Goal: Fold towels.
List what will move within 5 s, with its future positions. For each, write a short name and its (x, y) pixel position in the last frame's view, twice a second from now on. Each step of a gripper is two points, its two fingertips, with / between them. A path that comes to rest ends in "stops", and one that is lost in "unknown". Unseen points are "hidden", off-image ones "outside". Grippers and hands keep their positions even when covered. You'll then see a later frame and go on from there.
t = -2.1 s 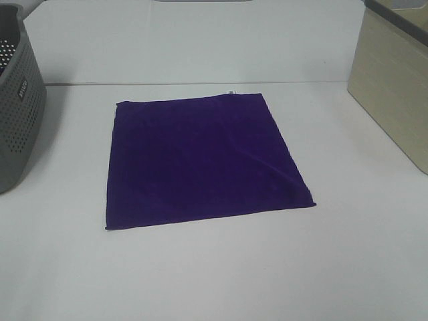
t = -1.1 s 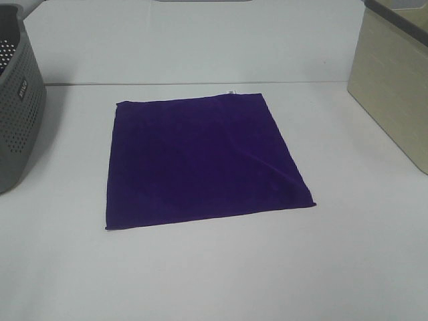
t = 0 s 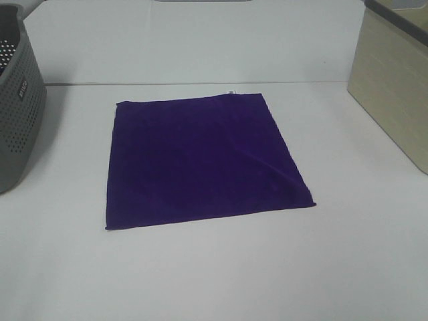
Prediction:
left gripper: outside outside outside outside outside (41, 160)/(0, 186) (94, 168)/(42, 191) (111, 177)/(64, 202) (118, 183)/(77, 211) stops
right gripper: outside outside outside outside outside (308, 106)/(358, 128) (316, 121)/(355, 145) (311, 144)/(348, 164) (305, 161)/(341, 180) (302, 162)/(336, 181) (300, 162)/(334, 182)

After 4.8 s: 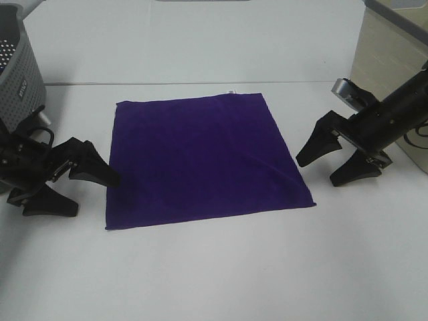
purple towel: (201, 160) (201, 160) (202, 160) (205, 159) (206, 159) (205, 161) (203, 163) (205, 160) (209, 151) stops
left gripper: (118, 181)/(77, 211) (116, 187)/(73, 212) (155, 187)/(113, 205) (174, 196)/(149, 205) (158, 206)/(154, 209) (141, 199)/(136, 202) (124, 191)/(119, 195) (137, 157)/(132, 160) (154, 130)/(149, 132) (153, 131)/(147, 132) (148, 135)/(120, 134)
right gripper: (300, 162)/(333, 182) (300, 161)/(335, 183) (271, 174)/(305, 186) (259, 187)/(280, 190) (271, 186)/(276, 186) (276, 172)/(281, 173) (281, 157)/(286, 159) (277, 138)/(282, 139) (280, 127)/(284, 127) (279, 128)/(285, 129) (276, 118)/(304, 122)

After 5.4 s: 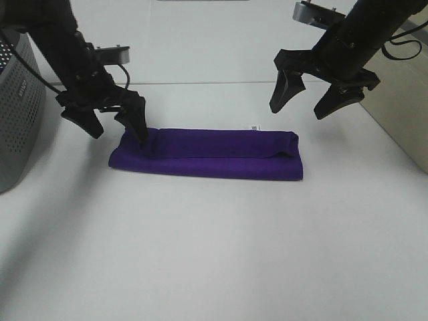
purple towel: (208, 154) (208, 154) (208, 154) (210, 154) (220, 154) (198, 154) (208, 154) (218, 153) (224, 156) stops
left gripper: (144, 139)/(98, 136) (130, 127)/(91, 140) (138, 131)/(100, 148) (166, 137)/(126, 151) (158, 154)/(154, 156) (137, 143)/(132, 145) (180, 140)/(175, 143) (224, 138)/(219, 141) (282, 128)/(255, 135) (247, 114)/(211, 117) (183, 81)/(144, 78)
right gripper: (274, 110)/(318, 116) (276, 115)/(322, 122) (278, 120)/(324, 128) (280, 126)/(327, 134) (282, 129)/(330, 139) (284, 128)/(332, 138) (291, 100)/(340, 111) (298, 71)/(349, 83) (299, 57)/(350, 71) (295, 52)/(343, 63) (240, 90)/(276, 93)

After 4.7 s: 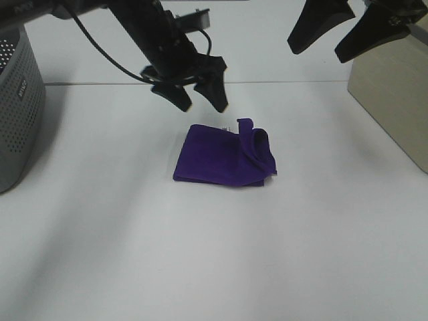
purple towel: (225, 156) (225, 156) (226, 156) (236, 156) (251, 154) stops
left gripper: (223, 110)/(187, 109) (164, 66)/(122, 63) (153, 58)/(111, 54) (154, 61)/(113, 57) (152, 65)/(111, 60) (130, 46)/(85, 41) (65, 9)/(25, 8) (3, 15)/(0, 17) outside outside outside
right gripper: (294, 51)/(340, 60) (213, 109)/(243, 110) (212, 143)/(238, 136) (231, 155)/(258, 148) (248, 120)/(278, 117) (253, 75)/(290, 74) outside outside outside outside outside

